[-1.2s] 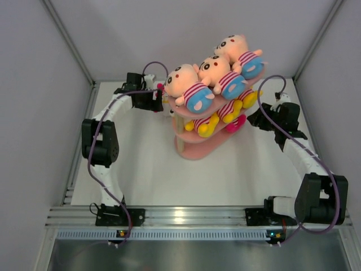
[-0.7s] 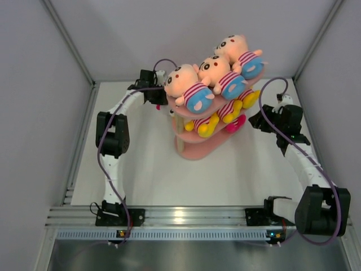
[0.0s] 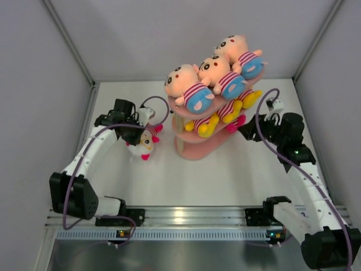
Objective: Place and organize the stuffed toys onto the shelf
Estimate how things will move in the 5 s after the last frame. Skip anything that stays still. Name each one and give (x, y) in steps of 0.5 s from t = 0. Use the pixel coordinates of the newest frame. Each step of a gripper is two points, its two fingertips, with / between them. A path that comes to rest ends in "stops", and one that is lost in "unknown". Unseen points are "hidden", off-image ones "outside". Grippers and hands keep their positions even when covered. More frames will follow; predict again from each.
white and pink striped plush toy: (144, 142) (151, 153) (157, 164) (170, 171) (187, 177) (212, 149) (209, 142) (201, 139) stops
robot's left gripper: (139, 142)/(139, 142) (136, 169)/(136, 169) (144, 169)/(144, 169) (143, 165)/(145, 175) (132, 158)/(141, 174) (122, 151)/(137, 162) (121, 150)/(136, 161) (119, 151)/(135, 161) (120, 151)/(135, 162) (115, 157)/(131, 166) (110, 157)/(127, 165)
robot's right gripper: (238, 127)/(246, 126) (204, 162)/(207, 151) (177, 172)/(182, 154) (177, 166)/(177, 165) (206, 176)/(207, 175) (227, 156)/(228, 156) (209, 145)/(210, 145) (200, 144)/(214, 150) (218, 150)/(235, 155) (256, 151)/(272, 163) (274, 146)/(290, 159)

